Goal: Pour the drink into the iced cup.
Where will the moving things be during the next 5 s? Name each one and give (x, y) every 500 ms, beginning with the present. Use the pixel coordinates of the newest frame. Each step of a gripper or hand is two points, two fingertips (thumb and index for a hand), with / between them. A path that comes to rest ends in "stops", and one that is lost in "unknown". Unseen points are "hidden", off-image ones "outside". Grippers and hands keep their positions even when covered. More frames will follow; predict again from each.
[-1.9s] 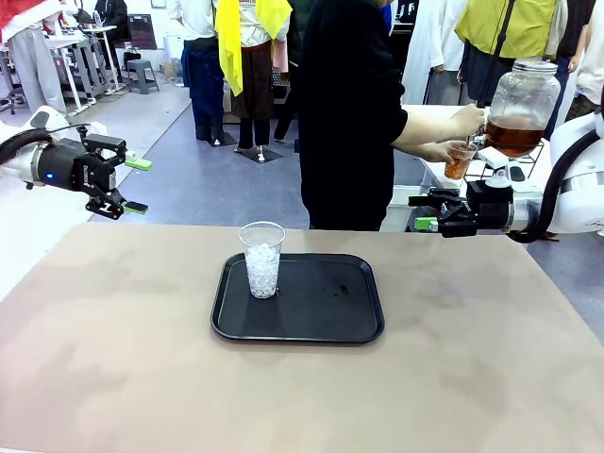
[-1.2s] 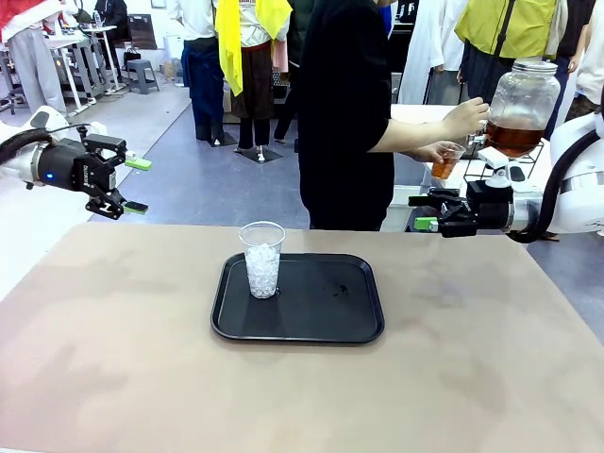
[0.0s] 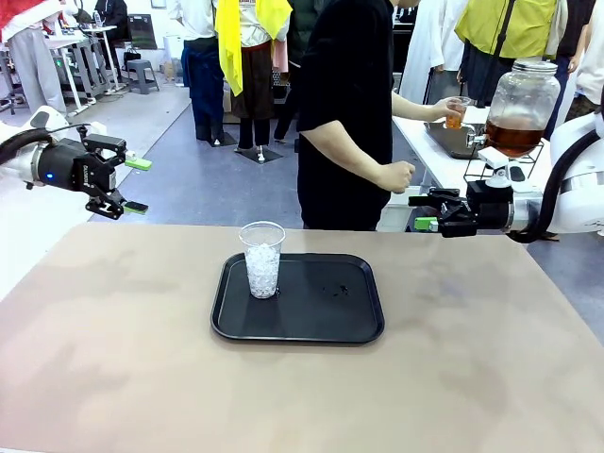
small plastic cup of tea: (456, 113) (462, 121) stops
hand on the left: (412, 167)/(412, 173) (391, 190)/(388, 196) (388, 193)/(384, 200) (376, 201)/(372, 207) (364, 209)/(360, 214) (361, 215)/(356, 220) (278, 226)/(271, 233) (242, 222)/(236, 226) (237, 222)/(232, 227) (233, 222)/(227, 227) (228, 222)/(223, 227)
hand on the right: (451, 99)/(463, 106) (458, 109)/(470, 115) (459, 111)/(471, 119) (430, 127)/(439, 135) (401, 143)/(407, 151) (385, 186)/(385, 193) (359, 216)/(364, 218) (348, 226)/(355, 231) (325, 218)/(323, 230) (301, 209)/(291, 229) (282, 203)/(266, 230)

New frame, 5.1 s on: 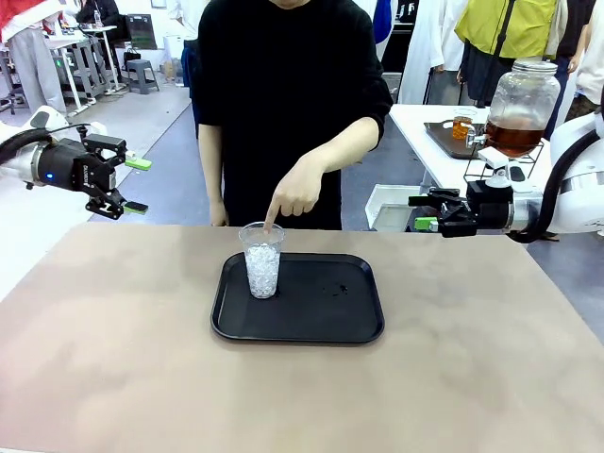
robot's left gripper: (149, 169)/(147, 209) (149, 169)/(147, 209) (151, 161)/(153, 193) (155, 171)/(160, 184) (155, 173)/(160, 185) (167, 181)/(173, 173) (185, 200)/(187, 182) (187, 204)/(189, 187) (187, 205)/(189, 187) (192, 220)/(196, 200) (199, 243)/(206, 219)

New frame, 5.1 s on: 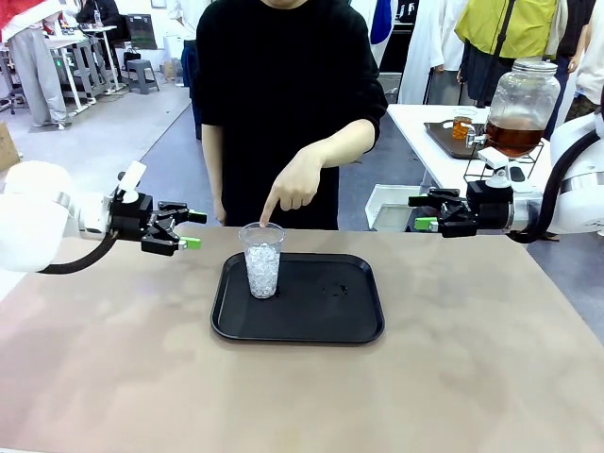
clear plastic cup with ice: (262, 260) (262, 260) (262, 260) (262, 260) (262, 260) (262, 260) (262, 260) (262, 260) (263, 260) (264, 260) (277, 220)
hand on the right: (278, 199)/(261, 227) (278, 202)/(261, 230) (279, 203)/(262, 231) (289, 203)/(269, 226) (308, 201)/(290, 213) (334, 213)/(339, 220) (337, 221)/(342, 226) (339, 224)/(344, 229) stops
robot's left gripper: (201, 246)/(208, 222) (214, 260)/(221, 237) (226, 267)/(232, 244) (238, 268)/(242, 244) (246, 269)/(250, 245) (248, 271)/(253, 247) (254, 275)/(260, 251) (261, 276)/(267, 253) (265, 277)/(272, 255) (270, 275)/(274, 260) (279, 251)/(284, 237)

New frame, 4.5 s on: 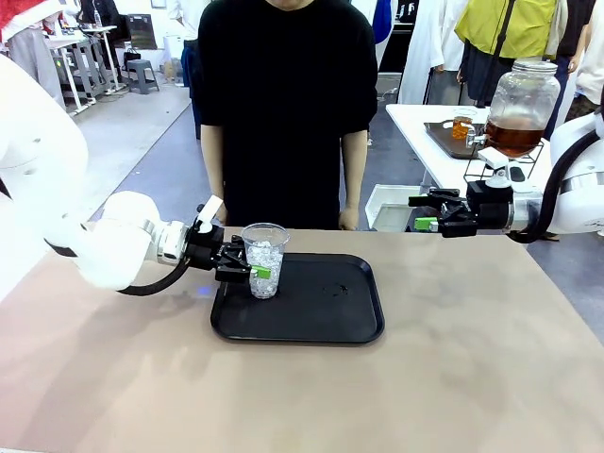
clear plastic cup with ice: (264, 260) (277, 220) (286, 193) (287, 186) (288, 178) (289, 176) (289, 176) (289, 176) (289, 176) (286, 176) (294, 174)
hand on the right: (340, 225)/(344, 229) (341, 225)/(346, 229) (337, 212)/(340, 215) (326, 180)/(324, 181) (315, 148)/(309, 146) (295, 143)/(305, 151) (283, 145)/(302, 157) (280, 145)/(300, 157) (279, 145)/(300, 157) (277, 144)/(296, 156) (283, 143)/(305, 153)
robot's left gripper: (270, 275)/(274, 260) (279, 251)/(284, 237) (295, 193)/(297, 184) (296, 187)/(297, 178) (296, 188)/(297, 179) (296, 188)/(297, 179) (296, 188)/(297, 179) (296, 188)/(297, 179) (296, 187)/(297, 179) (293, 188)/(295, 177) (279, 189)/(283, 175)

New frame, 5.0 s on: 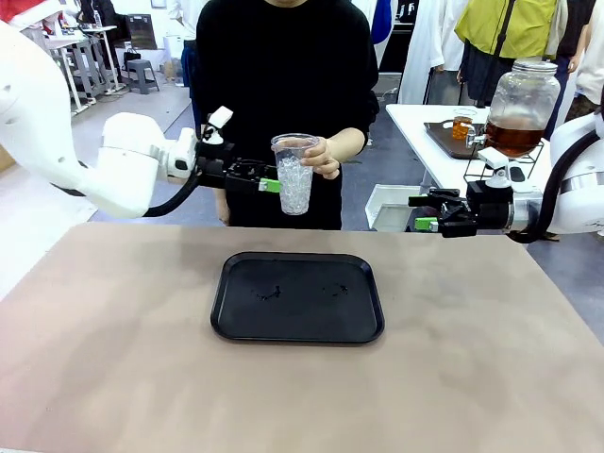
clear plastic cup with ice: (294, 174) (306, 170) (318, 165) (329, 161) (392, 149) (413, 152) (434, 155) (452, 158) (458, 158) stops
hand on the left: (230, 219)/(227, 225) (243, 220)/(238, 226) (256, 221)/(249, 228) (269, 223)/(261, 229) (398, 151)/(402, 161) (426, 132)/(429, 141) (454, 113)/(457, 120) (476, 99)/(479, 105) (475, 105)/(479, 112) (480, 108)/(484, 115) (485, 112)/(487, 119)
hand on the right: (283, 143)/(305, 153) (293, 141)/(316, 151) (303, 139)/(327, 149) (313, 138)/(338, 147) (376, 131)/(401, 137) (402, 134)/(420, 141) (429, 136)/(440, 145) (451, 138)/(456, 148) (456, 137)/(464, 146) stops
robot's left gripper: (279, 189)/(283, 175) (225, 213)/(235, 194) (189, 220)/(202, 198) stops

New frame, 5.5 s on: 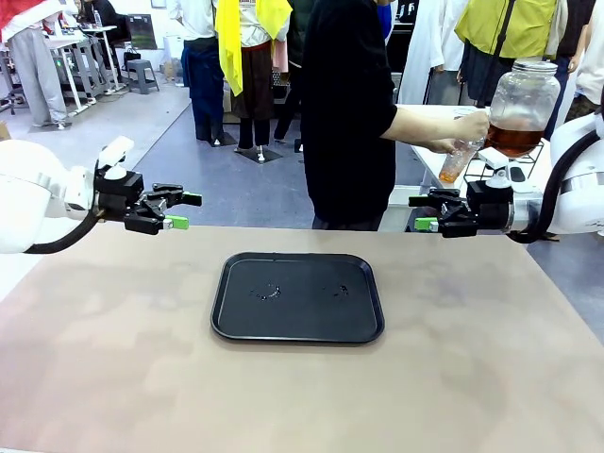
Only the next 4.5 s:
clear plastic cup with ice: (460, 158) (460, 158) (460, 158) (460, 158) (460, 158) (460, 158) (460, 158) (459, 158) (453, 161) (443, 166)
hand on the left: (486, 114)/(488, 121) (486, 114)/(488, 121) (486, 114)/(488, 121) (486, 114)/(488, 121) (485, 113)/(487, 120) (485, 113)/(487, 120) (484, 112)/(486, 118) (473, 113)/(478, 120) (472, 115)/(477, 122) (473, 119)/(478, 126)
hand on the right: (458, 138)/(466, 146) (458, 138)/(466, 146) (458, 138)/(466, 146) (458, 138)/(466, 146) (458, 138)/(466, 146) (458, 138)/(466, 146) (458, 138)/(466, 146) (456, 139)/(465, 147) (450, 141)/(458, 150) (439, 147)/(447, 156)

